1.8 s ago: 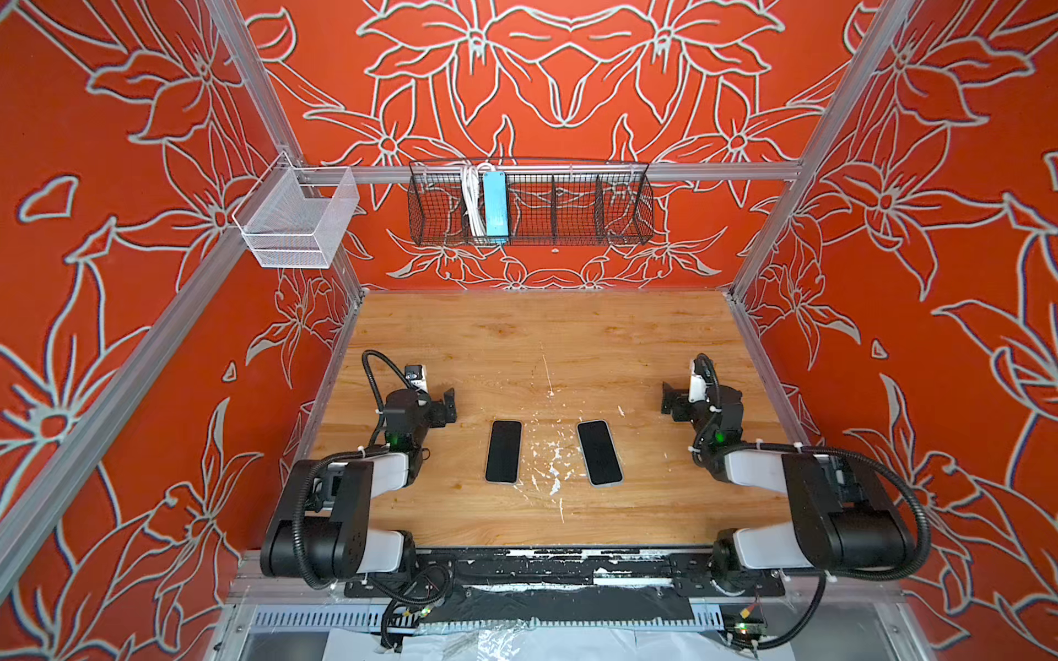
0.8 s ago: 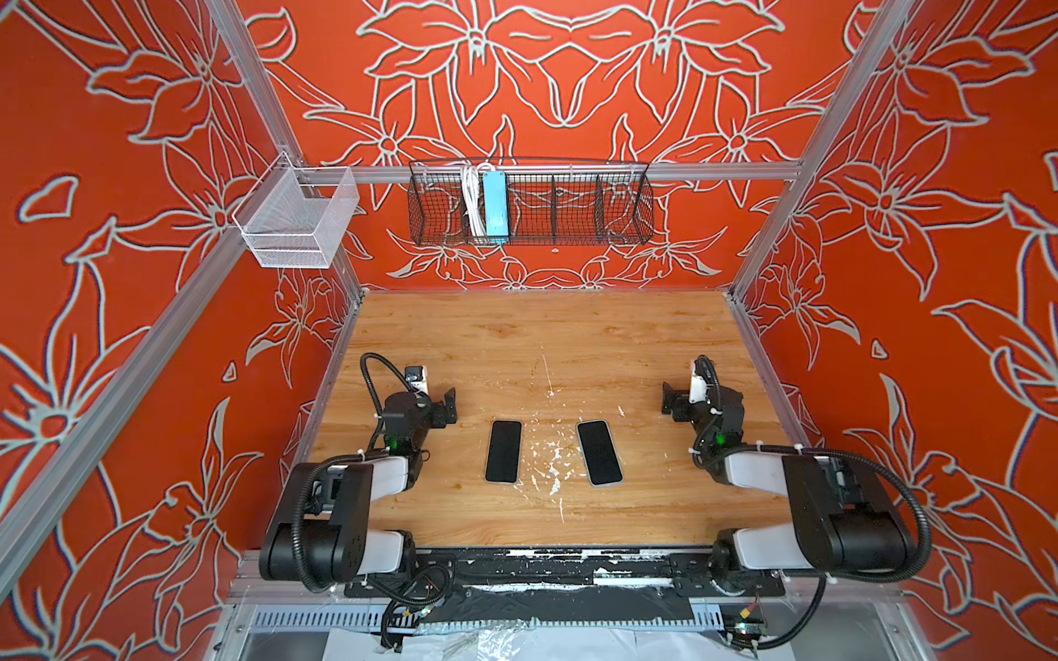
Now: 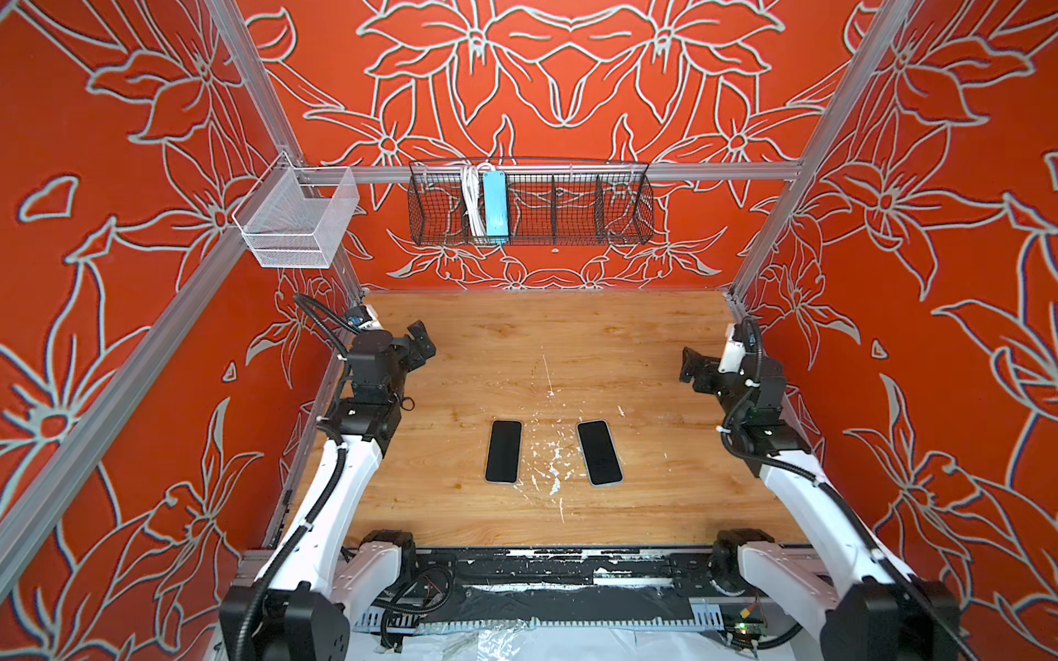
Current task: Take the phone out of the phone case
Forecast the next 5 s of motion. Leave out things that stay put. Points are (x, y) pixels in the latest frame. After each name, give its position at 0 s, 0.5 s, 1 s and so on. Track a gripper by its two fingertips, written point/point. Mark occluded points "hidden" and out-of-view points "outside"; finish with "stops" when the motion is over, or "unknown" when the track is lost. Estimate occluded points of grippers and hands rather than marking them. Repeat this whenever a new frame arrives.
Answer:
robot's left gripper: (380, 344)/(420, 324) (411, 329)/(450, 309) (451, 359)/(491, 349) (444, 360)/(483, 347) (445, 360)/(483, 347) (445, 361)/(483, 347) (444, 360)/(482, 347) (446, 361)/(484, 347) (455, 369)/(490, 353) (484, 402)/(514, 381) (516, 416)/(543, 395)
robot's right gripper: (686, 349)/(730, 355) (679, 332)/(719, 341) (608, 425)/(650, 422) (580, 455)/(621, 448) (578, 459)/(619, 454) (581, 463)/(618, 458) (584, 464)/(618, 460) (585, 464)/(616, 461) (585, 465)/(615, 460) (587, 462)/(617, 456) (582, 457)/(611, 450)

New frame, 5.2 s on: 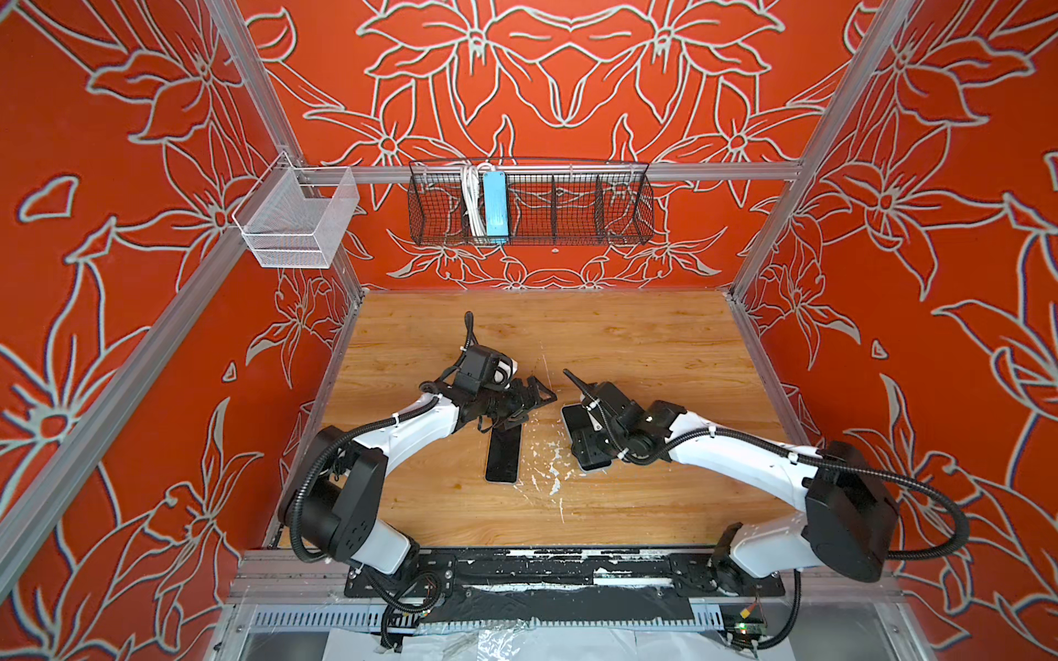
black phone in light-colored case: (587, 436) (577, 430) (577, 430) (579, 430) (579, 426) (567, 395) (554, 354) (549, 344) stops
robot's left gripper: (530, 417)/(555, 399) (547, 415)/(565, 403) (558, 417)/(571, 410) (565, 412)/(569, 410) (570, 408)/(572, 407) (555, 378)/(556, 377) (532, 343)/(532, 341) stops
robot's right gripper: (574, 449)/(604, 442) (565, 442)/(593, 434) (564, 444)/(593, 436) (565, 444)/(594, 436) (567, 441)/(596, 434) (586, 405)/(619, 401) (591, 400)/(610, 404) (573, 388)/(585, 391) (560, 384)/(567, 386) (558, 377)/(563, 378) (556, 375)/(560, 376)

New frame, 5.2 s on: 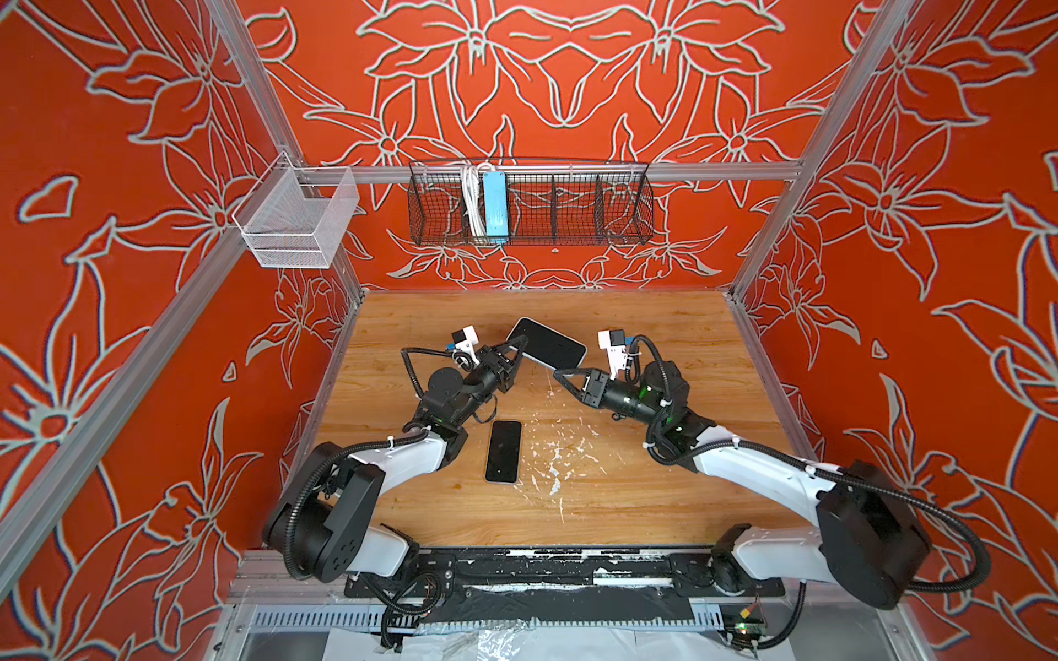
robot's right gripper: (554, 374)/(558, 375) (553, 372)/(555, 373) (551, 374)/(553, 375) (551, 377)/(554, 376) (553, 375)/(557, 373) (555, 377)/(559, 375) (555, 377)/(559, 375) (558, 386)/(563, 384) (562, 397)/(569, 395) (569, 397)/(580, 393) (565, 372)/(571, 371)

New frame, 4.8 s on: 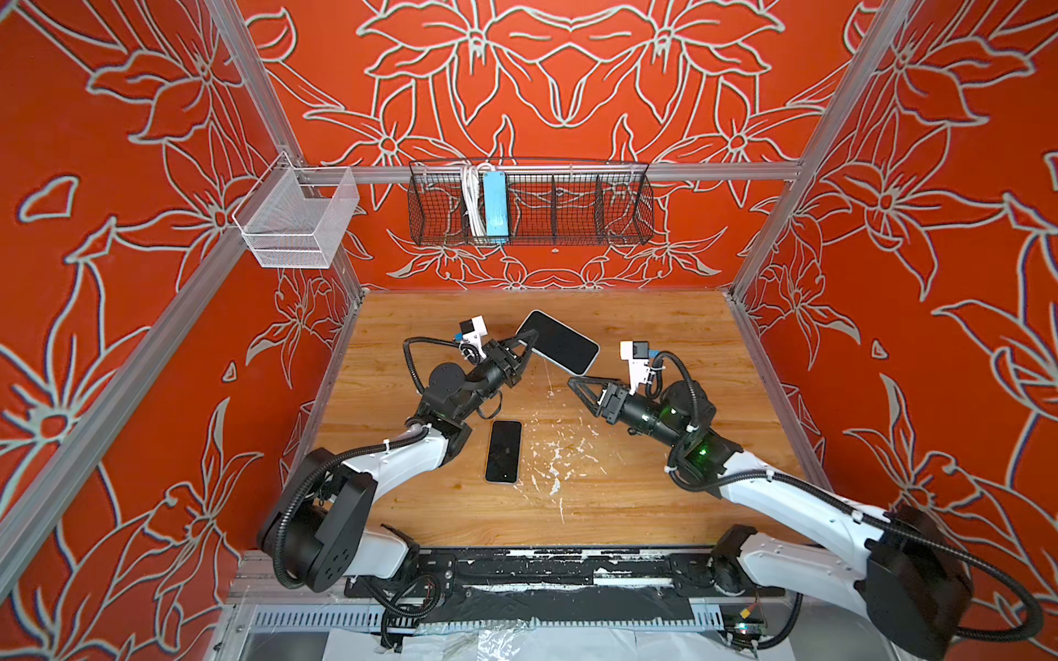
robot's right gripper: (569, 381)/(577, 379) (559, 370)/(563, 370) (559, 368)/(561, 368) (553, 372)/(556, 372) (557, 369)/(560, 368) (560, 367)/(561, 366) (558, 369)/(560, 368) (558, 368)/(560, 366) (557, 366)/(559, 365) (557, 365)/(559, 364) (559, 377)/(562, 376)

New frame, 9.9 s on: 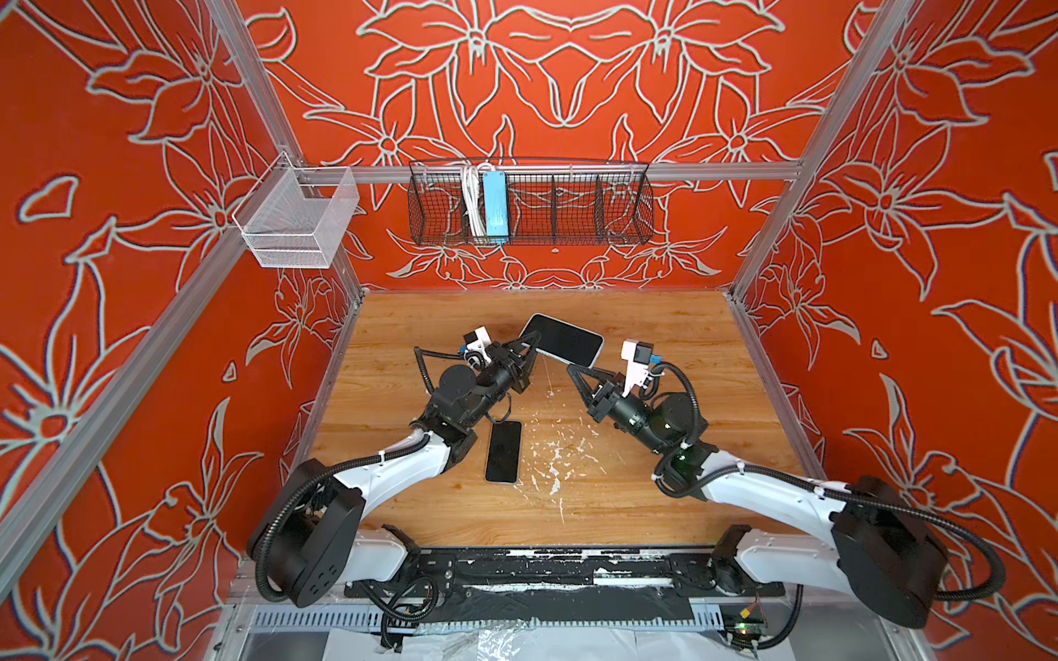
black phone in light-colored case: (562, 340) (562, 340) (566, 343) (569, 343) (573, 338) (574, 333) (572, 326) (555, 337) (551, 361) (548, 373) (547, 376)
robot's left gripper: (541, 337)/(540, 335) (541, 336)/(540, 334) (543, 338)/(543, 336) (549, 339)/(548, 336) (551, 329)/(550, 327) (551, 327)/(550, 325) (547, 317)/(546, 315) (538, 322)/(539, 322) (541, 346)/(543, 347) (545, 343)/(546, 345) (544, 355)/(545, 357)
robot's right gripper: (570, 366)/(573, 365) (571, 366)/(573, 364) (573, 368)/(576, 366) (580, 370)/(581, 369) (581, 366)/(582, 365) (579, 368)/(581, 366) (581, 392)/(588, 389) (586, 398)/(605, 387) (582, 398)/(606, 378) (578, 412)/(595, 384) (570, 415)/(580, 390)

